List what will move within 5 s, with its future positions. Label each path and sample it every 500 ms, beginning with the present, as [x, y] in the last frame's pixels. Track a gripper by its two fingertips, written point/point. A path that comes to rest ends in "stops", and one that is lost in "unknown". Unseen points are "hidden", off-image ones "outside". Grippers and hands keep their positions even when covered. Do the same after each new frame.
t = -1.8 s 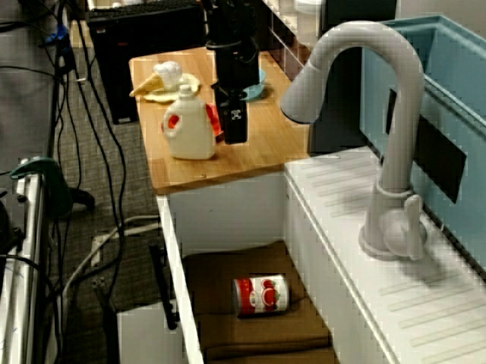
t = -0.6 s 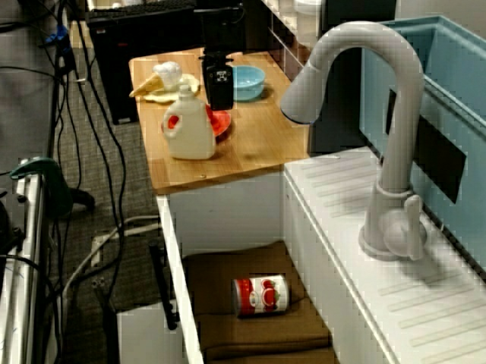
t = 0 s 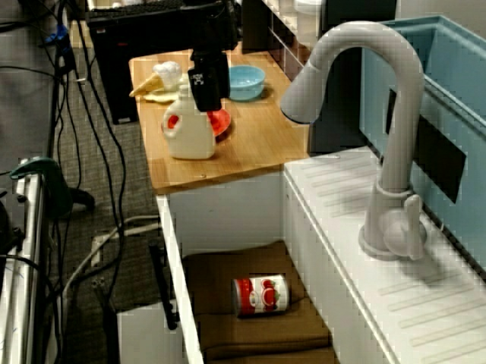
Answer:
white plastic jug: [189, 126] [189, 126] [189, 126] [189, 126] [189, 126] [200, 111] [228, 105] [266, 123] [282, 123] stops
black robot gripper: [207, 111]/[219, 97] [201, 107]/[216, 93] [191, 104]/[204, 89] [184, 115]/[188, 98] [182, 121]/[181, 106] [194, 102]/[191, 91] [226, 92]/[220, 82] [264, 119]/[253, 105] [269, 135]/[255, 121] [257, 128]/[244, 115] [245, 121]/[234, 108]

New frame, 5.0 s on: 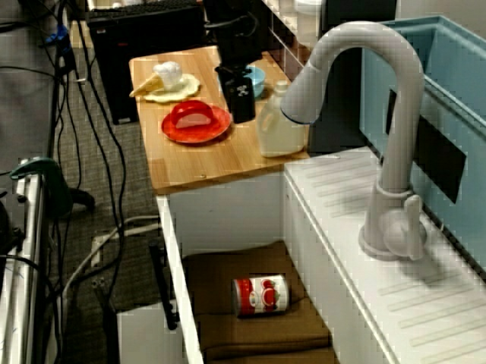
red and white toy sushi: [192, 115] [192, 115] [192, 115] [191, 112] [190, 109] [190, 109] [190, 109] [190, 109] [190, 109] [189, 109] [191, 105]
black robot gripper: [245, 121]/[234, 108] [219, 119]/[211, 105] [205, 121]/[198, 107] [200, 121]/[194, 107] [198, 112]/[192, 99] [194, 100]/[188, 88] [190, 97]/[184, 85] [184, 105]/[177, 92] [184, 110]/[178, 96] [186, 118]/[180, 104] [189, 118]/[183, 105]

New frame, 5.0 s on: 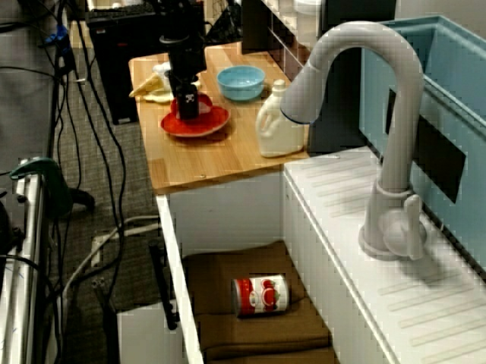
red and white toy sushi: [191, 105] [196, 96] [210, 82] [224, 68] [232, 64] [232, 73] [229, 80] [241, 79] [248, 79] stops
black robot gripper: [189, 118]/[183, 105] [194, 109]/[187, 96] [209, 96]/[202, 84] [224, 82]/[217, 72] [232, 79]/[223, 69] [230, 89]/[215, 79] [226, 99]/[209, 86] [221, 99]/[206, 87] [216, 101]/[201, 89] [209, 107]/[197, 94] [204, 117]/[196, 103]

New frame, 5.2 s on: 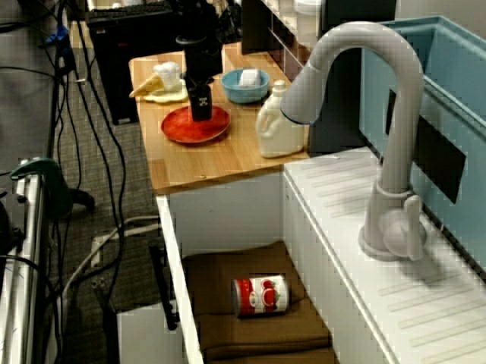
red plate: [196, 124] [196, 124] [196, 124] [198, 128] [206, 133] [221, 140] stops
black robot gripper: [202, 121]/[196, 107] [201, 121]/[196, 108] [206, 122]/[200, 110] [210, 132]/[205, 119] [220, 141]/[215, 129] [240, 151]/[233, 138] [240, 156]/[233, 143] [232, 156]/[225, 143] [217, 142]/[211, 129] [205, 127]/[198, 114] [195, 112]/[186, 100]

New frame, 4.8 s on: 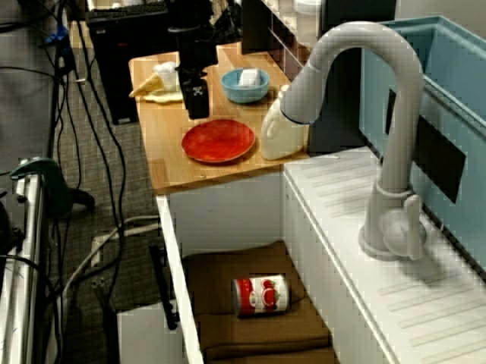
black robot gripper: [199, 118]/[191, 105] [188, 103]/[179, 91] [176, 97]/[164, 86] [170, 92]/[157, 82] [163, 88]/[151, 78] [158, 76]/[146, 67] [157, 75]/[146, 66] [155, 79]/[142, 67] [153, 79]/[141, 67] stops

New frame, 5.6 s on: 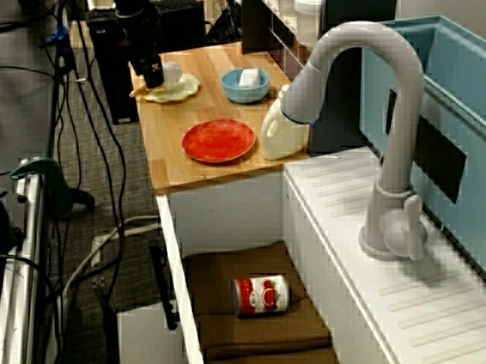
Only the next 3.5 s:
toy ice cream cone: [159, 79] [162, 80] [163, 79] [174, 76] [187, 83] [202, 99] [216, 104] [222, 105]
black robot gripper: [155, 87]/[141, 74] [159, 92]/[147, 79] [159, 91]/[147, 79] [171, 89]/[159, 77] [183, 96]/[171, 83] [196, 112]/[185, 98] [210, 116]/[198, 102] [216, 118]/[204, 104]

